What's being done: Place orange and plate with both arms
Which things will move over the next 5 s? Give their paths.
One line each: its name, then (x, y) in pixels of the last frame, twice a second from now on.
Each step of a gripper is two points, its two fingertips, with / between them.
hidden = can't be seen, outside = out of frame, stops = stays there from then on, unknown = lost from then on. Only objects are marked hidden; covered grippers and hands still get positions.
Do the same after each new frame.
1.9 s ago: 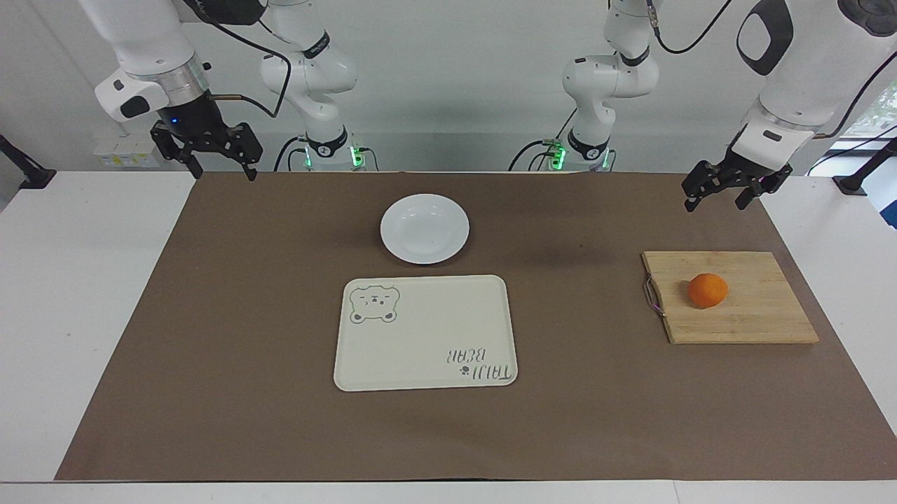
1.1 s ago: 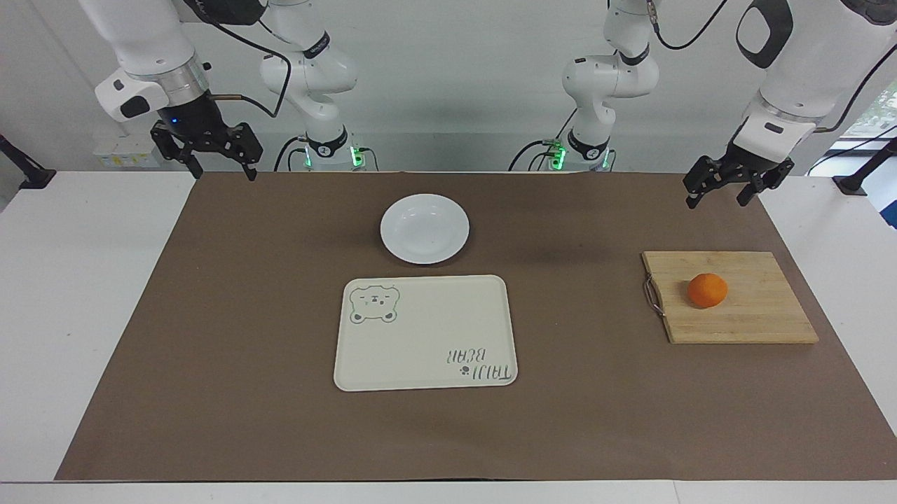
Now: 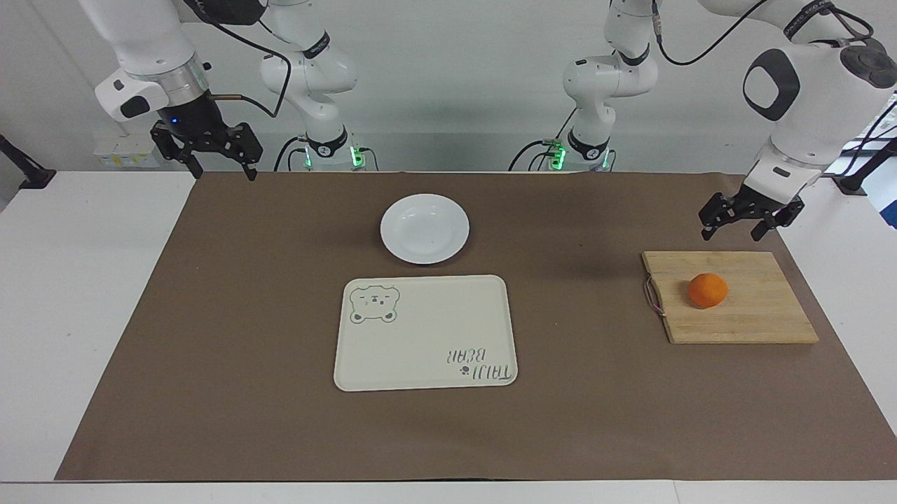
orange: (706, 290) (706, 290) (706, 290) (708, 291) (712, 290) (725, 278) (723, 246) (702, 226) (621, 228) (520, 223) (463, 225)
robot's left gripper: (709, 237)/(755, 237) (715, 267)/(760, 269) (703, 286)/(744, 288) (691, 293)/(728, 295) (693, 296)/(723, 296) (709, 284)/(741, 284) (701, 248)/(736, 245) (683, 227)/(721, 225) (604, 232)/(641, 229) (506, 229)/(539, 224) (436, 231)/(464, 224)

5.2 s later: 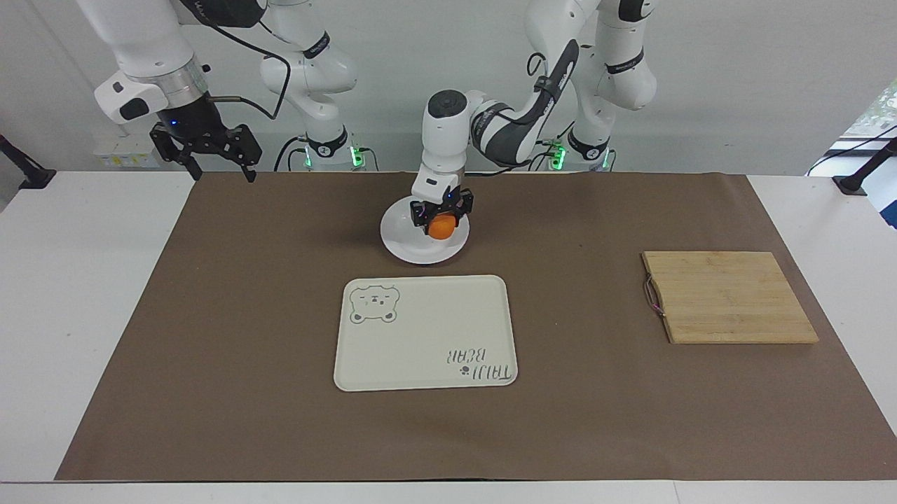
orange: (442, 225) (427, 235) (425, 235) (425, 235) (425, 235) (425, 235) (425, 235) (425, 235) (426, 236) (431, 239) (433, 246)
robot's left gripper: (424, 234)/(451, 227) (411, 241)/(442, 232) (443, 243)/(477, 233) (528, 246)/(569, 238) (619, 245)/(665, 243) (694, 233)/(740, 232) (694, 201)/(738, 199) stops
robot's right gripper: (200, 176)/(250, 178) (199, 176)/(249, 179) (221, 184)/(267, 181) (284, 218)/(319, 205) (329, 229)/(353, 211) (359, 236)/(378, 218) (372, 241)/(389, 225) (382, 240)/(397, 225) (392, 240)/(405, 229) (400, 236)/(401, 236) (401, 245)/(402, 244)

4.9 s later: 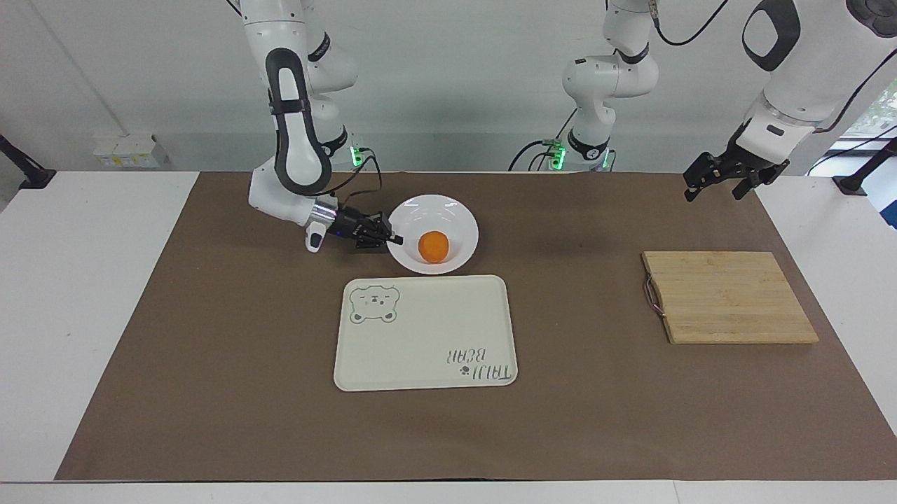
orange: (433, 246) (434, 246) (411, 246) (414, 288) (433, 330) (442, 332) (434, 333) stops
white plate: (432, 234) (432, 235) (412, 235) (414, 273) (431, 315) (439, 318) (432, 319) stops
robot's right gripper: (401, 243)/(402, 242) (399, 247)/(400, 246) (375, 246)/(376, 245) (375, 285)/(376, 284) (398, 323)/(399, 322) (405, 325)/(405, 324) (396, 326)/(397, 325) (370, 329)/(389, 316) (310, 313)/(345, 303) (258, 270)/(301, 269) (204, 221)/(249, 223)

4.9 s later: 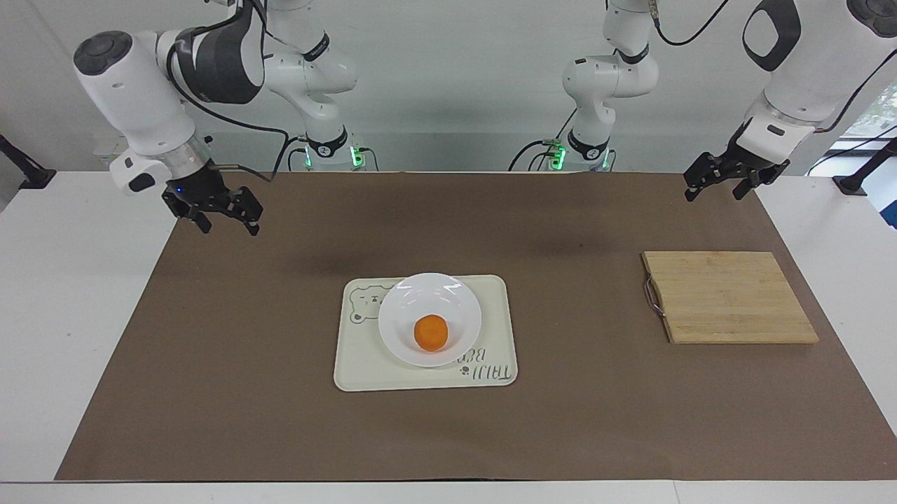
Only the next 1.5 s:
robot's right gripper: (210, 230)/(255, 233) (196, 182)/(245, 184) (193, 172)/(244, 172) (192, 174)/(243, 175)

